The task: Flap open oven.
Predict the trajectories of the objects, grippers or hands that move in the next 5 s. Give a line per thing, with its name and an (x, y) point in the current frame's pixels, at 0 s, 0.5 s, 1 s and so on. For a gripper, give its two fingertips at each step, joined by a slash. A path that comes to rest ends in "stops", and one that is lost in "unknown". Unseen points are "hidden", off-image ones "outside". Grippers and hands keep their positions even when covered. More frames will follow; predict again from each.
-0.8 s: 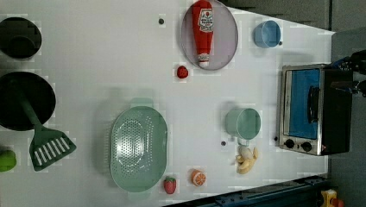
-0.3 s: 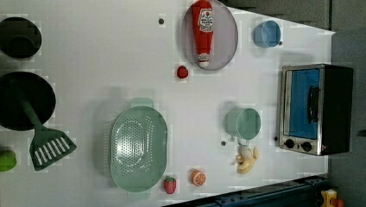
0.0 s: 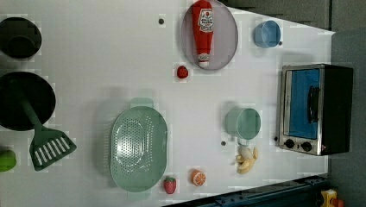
blue toaster oven door: (303, 103) (303, 103) (303, 103) (303, 103) (303, 103) (303, 103) (303, 103) (301, 103) (288, 103) (279, 103) (273, 102)
robot gripper: outside (356, 139)/(354, 134) (348, 124)/(346, 121) (346, 113)/(344, 110) (327, 106)/(325, 104) (321, 107)/(319, 104) (315, 107)/(313, 105) (307, 104)/(303, 103) (283, 103)/(277, 101) (270, 104)/(266, 102) (264, 104)/(259, 102)

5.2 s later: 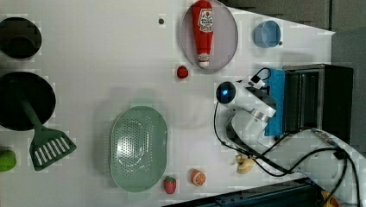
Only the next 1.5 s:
robot gripper: (264, 104)/(260, 101) (258, 96)/(252, 90) (273, 83)/(266, 74) (307, 82)/(302, 76)

